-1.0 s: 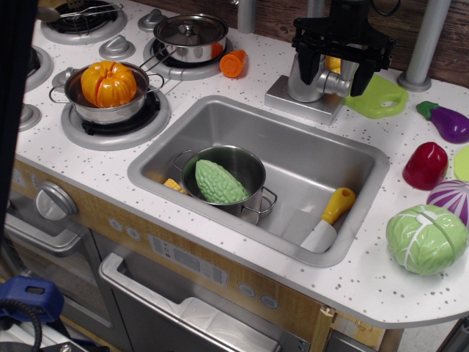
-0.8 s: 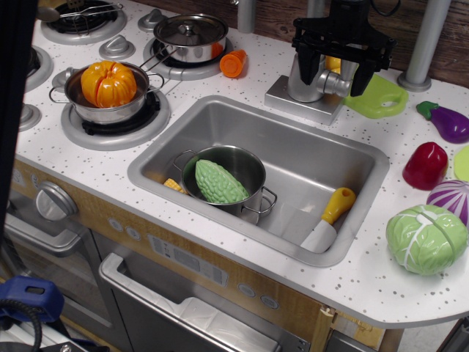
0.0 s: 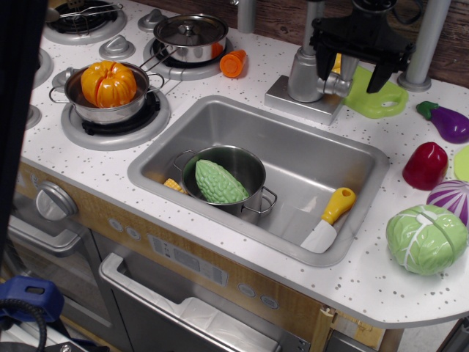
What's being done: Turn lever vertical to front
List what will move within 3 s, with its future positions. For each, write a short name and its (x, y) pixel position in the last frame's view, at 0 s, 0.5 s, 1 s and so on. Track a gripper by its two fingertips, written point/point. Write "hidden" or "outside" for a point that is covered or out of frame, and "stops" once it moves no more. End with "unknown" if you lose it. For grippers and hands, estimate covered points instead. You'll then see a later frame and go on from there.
silver faucet lever: (345, 70) (345, 70) (345, 70) (344, 72) (341, 77) (340, 80) (337, 86)
black robot gripper: (323, 80)/(371, 92) (324, 58)/(371, 72) (336, 59)/(371, 70) (335, 64)/(360, 71) (330, 75)/(356, 81) (327, 81)/(355, 86) (323, 96)/(351, 99)

